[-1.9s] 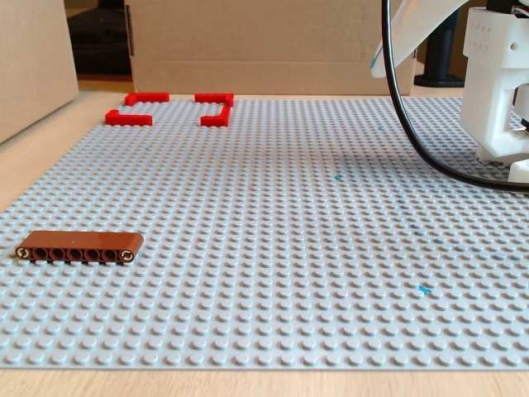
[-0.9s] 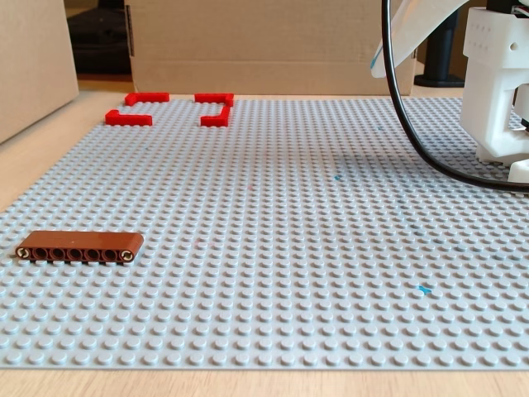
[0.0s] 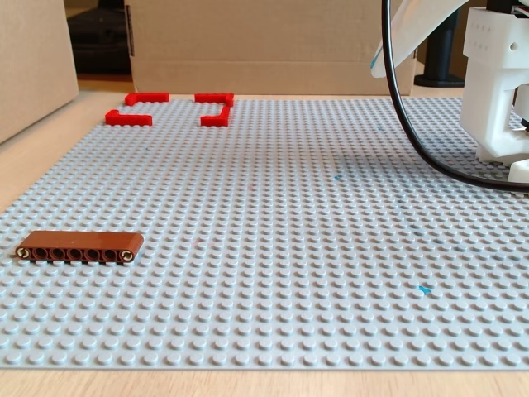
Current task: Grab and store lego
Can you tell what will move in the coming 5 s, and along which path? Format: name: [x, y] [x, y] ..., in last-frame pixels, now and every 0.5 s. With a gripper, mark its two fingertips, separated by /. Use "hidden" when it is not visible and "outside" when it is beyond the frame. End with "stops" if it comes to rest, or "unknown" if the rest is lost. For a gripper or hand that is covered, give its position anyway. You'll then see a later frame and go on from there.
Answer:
white robot gripper: [375, 74]/[379, 71] [374, 73]/[377, 70] [365, 69]/[369, 66] [296, 42]/[301, 40] [183, 37]/[191, 34] [72, 142]/[94, 132] [70, 232]/[92, 206] [77, 245]/[98, 217] [80, 242]/[100, 216] [87, 259]/[107, 228] [88, 261]/[106, 232]

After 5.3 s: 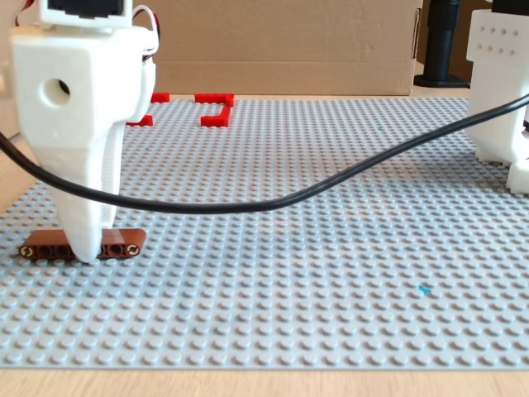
brown lego beam: [83, 244] [69, 210] [37, 84] [53, 34] [131, 5] [173, 25] [178, 64] [187, 98] [192, 109] stops
white robot gripper: [87, 260]/[104, 232] [72, 222]/[92, 200] [33, 93]/[58, 79] [13, 65]/[39, 53] outside [177, 31]/[182, 23] [183, 71]/[187, 61] [191, 105]/[196, 93] [196, 112]/[202, 100] outside outside

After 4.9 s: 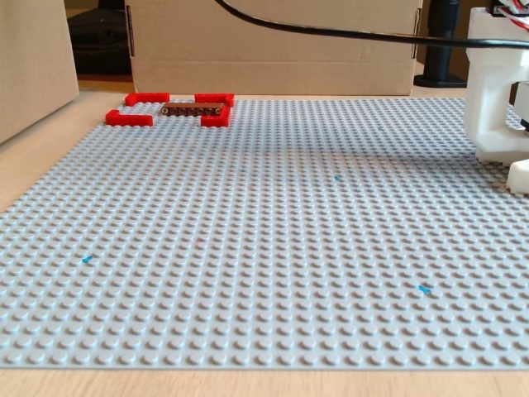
white robot gripper: outside outside [349, 7]/[352, 4] [397, 27]/[400, 25] [391, 34]/[394, 31] [385, 41]/[388, 38] stops

